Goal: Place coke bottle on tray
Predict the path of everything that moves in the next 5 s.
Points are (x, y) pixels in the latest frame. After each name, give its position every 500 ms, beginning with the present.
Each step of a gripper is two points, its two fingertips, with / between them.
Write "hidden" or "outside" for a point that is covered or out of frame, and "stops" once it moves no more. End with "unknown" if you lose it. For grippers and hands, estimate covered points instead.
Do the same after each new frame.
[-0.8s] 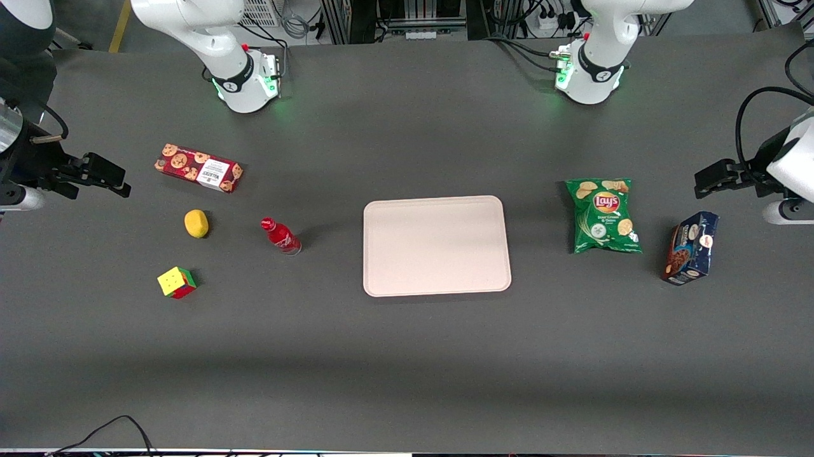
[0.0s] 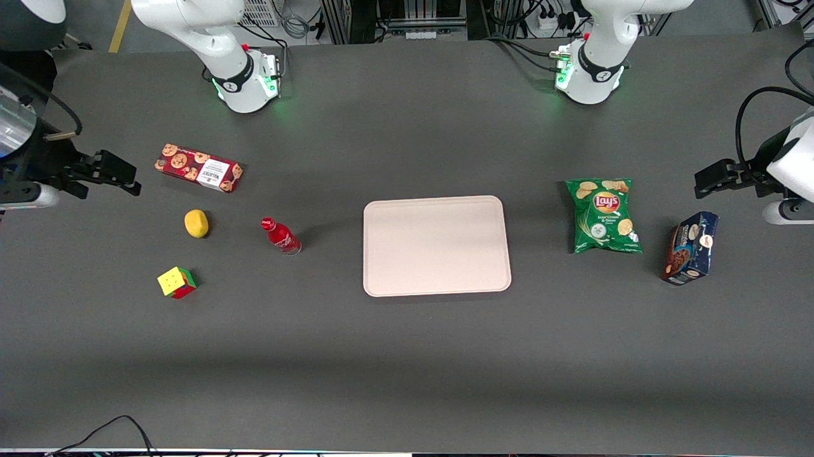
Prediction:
red coke bottle: (281, 236) (281, 236) (281, 236) (281, 236) (281, 236) (281, 236) (281, 236) (279, 236) (263, 220) (302, 214) (344, 214)
gripper: (89, 194)/(138, 191) (180, 198)/(227, 195) (229, 219)/(271, 215) (250, 227)/(289, 222) (253, 227)/(289, 221) (252, 226)/(287, 220) (261, 226)/(281, 223) (262, 226)/(274, 224) (238, 200)/(252, 198) (274, 182)/(289, 180) (333, 196)/(348, 196)

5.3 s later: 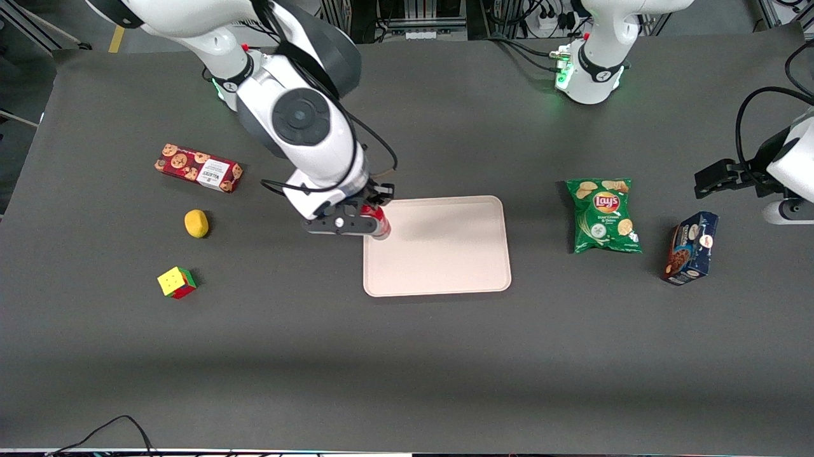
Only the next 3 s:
red coke bottle: (375, 221) (383, 239) stops
gripper: (362, 206)/(376, 206) (374, 230)/(387, 231) (375, 233)/(387, 234) (371, 234)/(394, 236) (335, 236)/(376, 242) (213, 223)/(259, 223) (109, 201)/(153, 202)

